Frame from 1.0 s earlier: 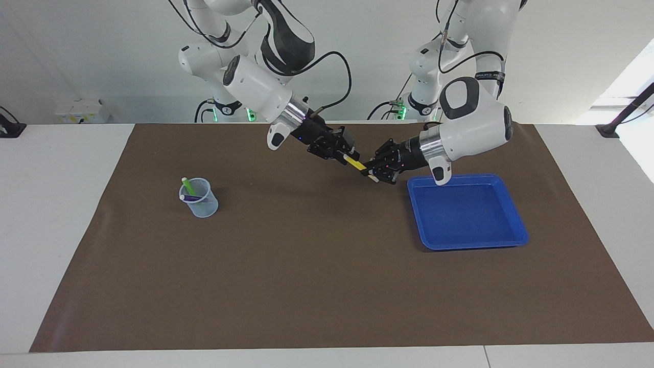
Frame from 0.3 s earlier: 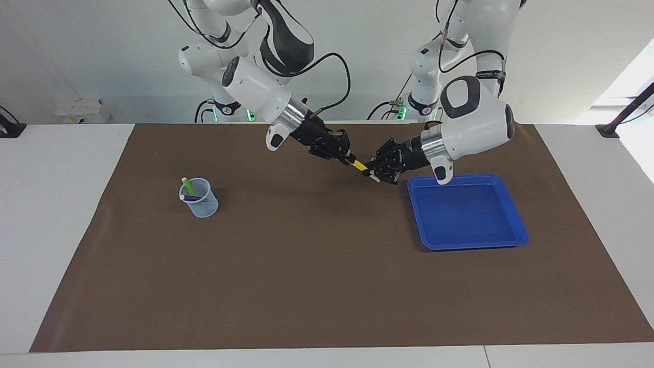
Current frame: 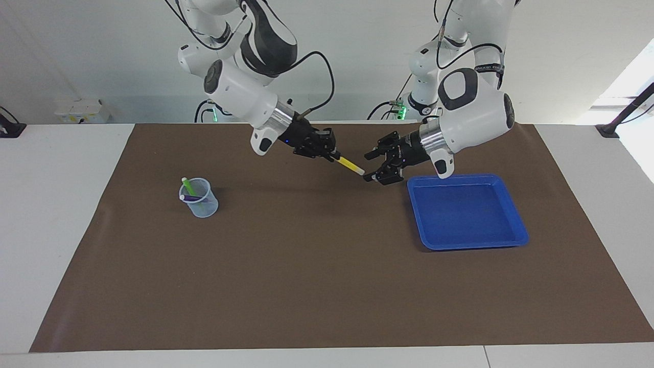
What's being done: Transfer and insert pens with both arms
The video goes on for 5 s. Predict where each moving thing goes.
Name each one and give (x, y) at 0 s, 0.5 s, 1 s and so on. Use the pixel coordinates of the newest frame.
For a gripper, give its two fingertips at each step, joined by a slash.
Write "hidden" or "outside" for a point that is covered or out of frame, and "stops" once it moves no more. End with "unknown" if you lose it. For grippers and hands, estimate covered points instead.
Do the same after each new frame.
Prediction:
yellow pen: (349, 165) (253, 162) (201, 167) (196, 184) (198, 197) (201, 203) stops
robot's left gripper: (365, 179)/(365, 162) (394, 191)/(392, 166) (420, 193)/(429, 172) (454, 187)/(471, 170) (473, 173)/(496, 159) (478, 150)/(507, 140) (488, 114)/(522, 109) (488, 117)/(520, 114) (482, 124)/(513, 121) stops
robot's right gripper: (334, 158)/(338, 157) (221, 159)/(226, 156) (184, 171)/(189, 167) (188, 181)/(193, 177) (179, 178)/(196, 165) (173, 147)/(207, 132) (149, 136)/(187, 129) (142, 143)/(180, 138) (138, 136)/(177, 132) stops

